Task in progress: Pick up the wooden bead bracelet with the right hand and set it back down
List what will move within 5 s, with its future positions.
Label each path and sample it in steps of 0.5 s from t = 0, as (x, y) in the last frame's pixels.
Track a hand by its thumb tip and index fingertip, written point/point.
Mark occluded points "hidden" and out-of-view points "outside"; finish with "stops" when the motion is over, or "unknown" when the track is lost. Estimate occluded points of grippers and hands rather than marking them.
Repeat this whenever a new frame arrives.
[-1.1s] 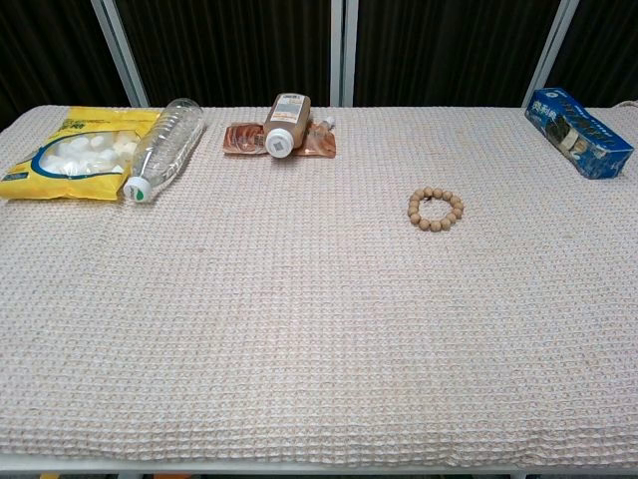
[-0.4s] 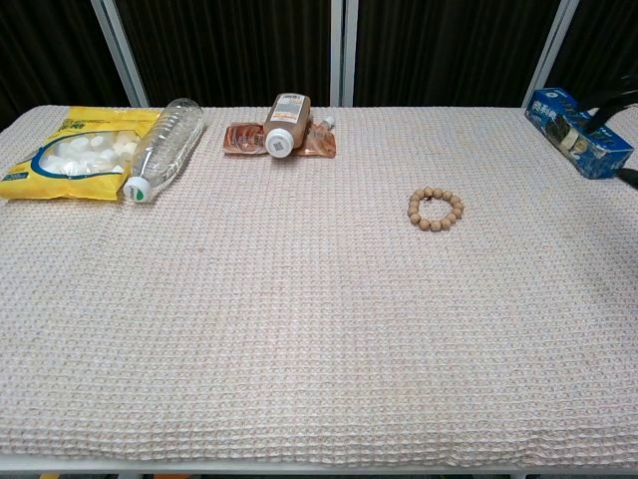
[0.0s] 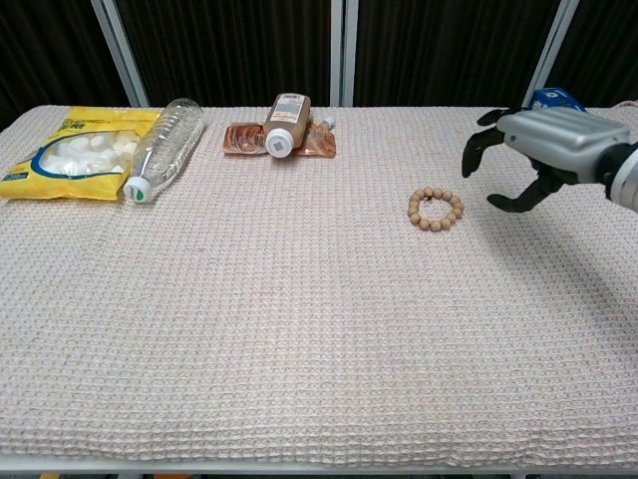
wooden bead bracelet: (436, 210) (436, 210) (437, 208) (445, 197) (458, 167) (477, 138) (487, 162) (497, 142) (512, 128) (515, 128) (507, 125)
right robot hand: (488, 199)/(466, 175) (448, 227)/(431, 207) (447, 229)/(434, 215) (456, 201)/(448, 192) (484, 151)/(475, 141) (523, 100)/(498, 110) (551, 79)/(510, 112) (560, 46)/(549, 108) (542, 70)/(557, 114) (544, 82)/(550, 123) (541, 87)/(522, 119)

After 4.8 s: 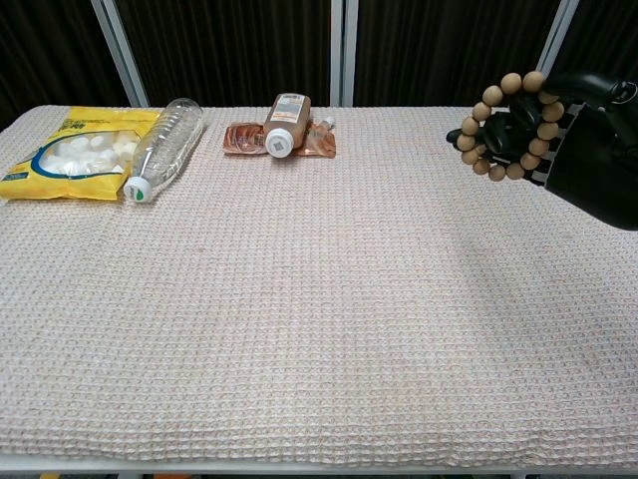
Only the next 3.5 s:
wooden bead bracelet: (510, 128) (502, 122) (497, 117) (494, 108) (512, 106) (450, 185) (417, 220) (403, 233)
right robot hand: (543, 85)/(536, 124) (538, 90)/(501, 113) (531, 93)/(489, 96) (528, 93)/(472, 79) (541, 89)/(483, 77) (522, 150)/(473, 152) outside outside

